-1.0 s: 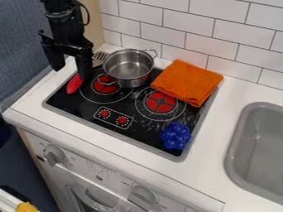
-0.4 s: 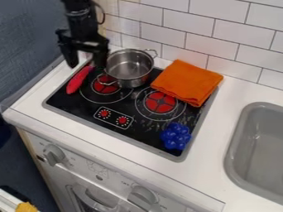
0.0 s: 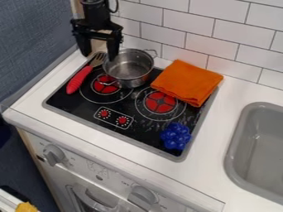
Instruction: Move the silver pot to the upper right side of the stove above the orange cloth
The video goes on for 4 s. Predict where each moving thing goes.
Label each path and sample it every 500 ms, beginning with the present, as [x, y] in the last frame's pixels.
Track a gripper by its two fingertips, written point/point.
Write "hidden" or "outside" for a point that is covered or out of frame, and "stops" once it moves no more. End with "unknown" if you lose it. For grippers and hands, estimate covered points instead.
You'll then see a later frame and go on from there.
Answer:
silver pot: [129, 68] [129, 68] [117, 67] [123, 68] [129, 50] [163, 61] [169, 66] [176, 71] [182, 75]
black robot gripper: [86, 56]/[112, 60] [88, 65]/[108, 70] [89, 68]/[95, 70] [98, 69]/[101, 69] [101, 49]/[104, 50] [134, 57]/[139, 58] [135, 57]/[146, 60] [135, 56]/[154, 62] [135, 56]/[161, 65]

